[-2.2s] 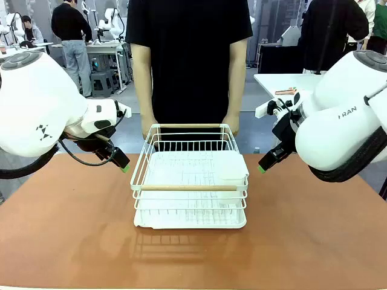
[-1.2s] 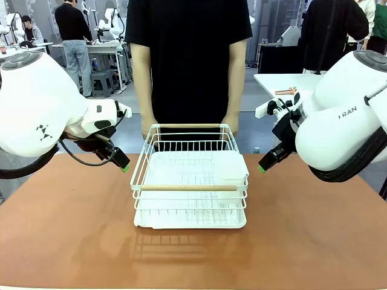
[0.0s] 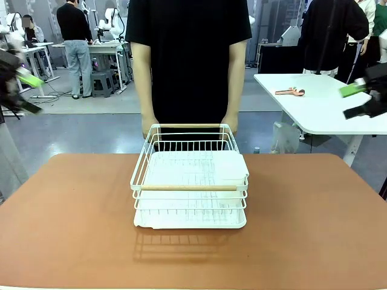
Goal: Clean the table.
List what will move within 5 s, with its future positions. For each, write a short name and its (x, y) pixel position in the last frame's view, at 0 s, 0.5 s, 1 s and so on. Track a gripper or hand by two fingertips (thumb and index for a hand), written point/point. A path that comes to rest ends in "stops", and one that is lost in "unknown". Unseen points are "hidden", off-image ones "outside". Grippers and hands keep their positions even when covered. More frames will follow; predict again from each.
pink-handled lint roller: (290, 92) (290, 92) (290, 92) (290, 92) (290, 92) (301, 86) (258, 91) (213, 95) (193, 91) (260, 104) (291, 114)
hand on the left: (157, 137)/(152, 144) (159, 136)/(154, 143) (163, 134)/(158, 143) (185, 138)/(180, 146) (207, 142)/(202, 149) (219, 135)/(214, 142) (209, 103)/(209, 107) (199, 86)/(200, 92) (195, 88)/(193, 98) (182, 103)/(181, 113) (159, 124)/(156, 133)
hand on the right: (221, 134)/(227, 140) (223, 134)/(229, 140) (226, 134)/(230, 140) (253, 113)/(257, 117) (279, 92)/(284, 94) (300, 82)/(300, 85) (262, 86)/(261, 91) (220, 88)/(219, 96) (197, 85)/(196, 98) (264, 98)/(257, 106) (297, 109)/(298, 116)
robot's left gripper: (44, 92)/(45, 116) outside outside outside stops
robot's right gripper: (340, 115)/(337, 95) outside outside stops

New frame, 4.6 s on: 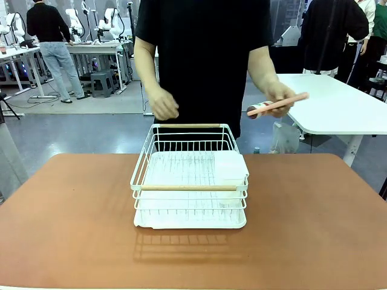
pink-handled lint roller: (275, 106) (295, 116) (302, 117) (306, 115) (310, 116) (313, 117) (312, 119) (313, 119) (314, 115) stops
hand on the left: (178, 107)/(177, 117) (154, 129)/(151, 137) (148, 135)/(144, 144) (147, 138)/(142, 147) stops
hand on the right: (279, 100)/(272, 109) (301, 111)/(305, 117) (307, 111)/(314, 117) (310, 109)/(317, 115) (313, 109)/(320, 115) (315, 110)/(323, 117) (315, 112)/(322, 118) (316, 111)/(323, 116) (316, 106)/(323, 113) (320, 98)/(321, 112) (287, 114)/(288, 126)
robot's right gripper: outside outside outside (383, 122)/(379, 83) (346, 118)/(336, 82) (331, 126)/(321, 92) (328, 127)/(319, 95) (326, 122)/(321, 100) (323, 110)/(323, 108) stops

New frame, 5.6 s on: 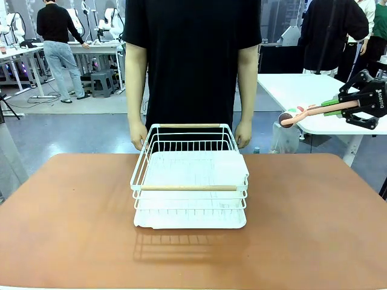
white wire dish rack: (189, 176) (189, 176) (192, 162) (193, 138) (190, 112) (173, 98) (171, 93) (179, 94) (182, 94) stops
pink-handled lint roller: (314, 113) (314, 113) (314, 113) (314, 113) (314, 113) (302, 115) (259, 142) (246, 154) (236, 159) (224, 163) (216, 165)
hand on the left: (146, 140)/(142, 150) (149, 151)/(140, 159) (155, 132)/(142, 142) (163, 111)/(149, 120) (159, 99)/(149, 106) (148, 90)/(142, 97) (151, 86)/(145, 94) (160, 85)/(152, 93) stops
hand on the right: (236, 141)/(239, 148) (228, 149)/(239, 158) (226, 132)/(238, 140) (226, 114)/(238, 122) (223, 98)/(231, 105) (204, 87)/(210, 94) (203, 84)/(208, 92) (212, 84)/(216, 93) (215, 85)/(220, 93) stops
robot's right gripper: (324, 113)/(323, 106) (324, 113)/(323, 106) (324, 113)/(323, 106) (324, 113)/(323, 106) (324, 113)/(323, 106) (320, 113)/(316, 106) (263, 133)/(258, 129) (254, 149)/(249, 145) (254, 149)/(249, 146) (232, 157)/(227, 154) (225, 160)/(221, 157)

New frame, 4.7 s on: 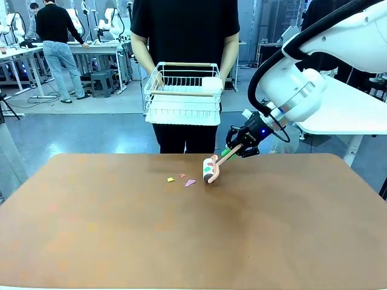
white wire dish rack: (183, 94) (183, 93) (182, 93) (181, 94) (182, 95) (183, 96) (188, 97) (192, 97) (192, 101) (185, 112) (182, 136)
pink-handled lint roller: (219, 165) (212, 166) (190, 168) (160, 169) (177, 160) (195, 152) (242, 149) (296, 152) (308, 156) stops
yellow paper scrap: (171, 179) (171, 179) (163, 177) (152, 172) (171, 164) (191, 157) (240, 156) (295, 160) (305, 165) stops
hand on the left: (163, 86)/(155, 93) (162, 85)/(154, 92) (162, 85)/(154, 92) (161, 85)/(154, 92) (162, 86)/(155, 93) (163, 87)/(156, 94) (167, 88)/(159, 95) (171, 87)/(164, 95) (172, 89)/(164, 97) (167, 96)/(159, 104) (154, 121)/(147, 128)
hand on the right: (216, 85)/(221, 94) (215, 84)/(220, 93) (214, 84)/(219, 93) (213, 85)/(218, 93) (215, 86)/(219, 94) (216, 87)/(221, 95) (220, 88)/(225, 96) (226, 88)/(231, 96) (226, 90)/(231, 99) (220, 96)/(226, 108) (216, 114)/(226, 125)
robot's right gripper: (227, 159)/(223, 156) (222, 162)/(218, 159) (198, 164)/(194, 160) (169, 165)/(165, 162) (165, 163)/(160, 160) (181, 148)/(175, 146) (248, 139)/(242, 138) (316, 139)/(308, 139) (318, 143)/(310, 142) stops

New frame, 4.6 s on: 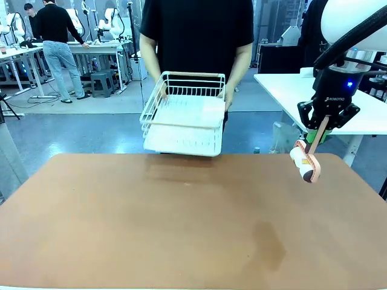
white wire dish rack: (184, 114) (181, 141) (180, 164) (181, 173) stops
pink-handled lint roller: (308, 153) (308, 153) (308, 153) (308, 153) (308, 153) (308, 153) (308, 153) (306, 141) (299, 138) (292, 152) (290, 163)
hand on the left: (166, 98)/(158, 105) (151, 127)/(144, 133) (143, 145)/(136, 151) (146, 144)/(139, 151) (149, 139)/(143, 147) (153, 134)/(148, 142) (149, 134)/(144, 142) (150, 137)/(145, 145) stops
hand on the right: (218, 97)/(225, 109) (216, 119)/(226, 129) (221, 138)/(230, 146) (230, 145)/(236, 153) (230, 143)/(235, 152) (230, 142)/(235, 152) (228, 137)/(232, 146) (217, 138)/(221, 146) (214, 139)/(218, 147) stops
robot's right gripper: (318, 141)/(310, 141) (318, 141)/(310, 141) (318, 141)/(310, 141) (318, 141)/(310, 141) (318, 141)/(310, 141) (318, 141)/(310, 141) (318, 141)/(310, 141) (316, 131)/(308, 128) (307, 123)/(303, 119) (299, 149)/(296, 144) (296, 160)/(294, 155)

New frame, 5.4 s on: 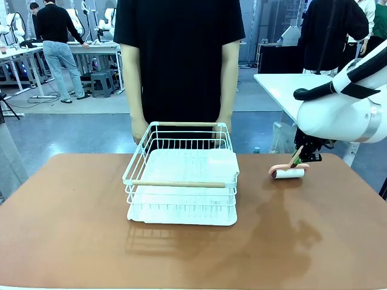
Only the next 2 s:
pink-handled lint roller: (290, 166) (290, 169) (292, 175) (294, 182) (295, 186)
robot's right gripper: (297, 163)/(295, 157) (299, 167)/(294, 153) (308, 170)/(299, 149) (314, 169)/(303, 148) (314, 169)/(303, 147)

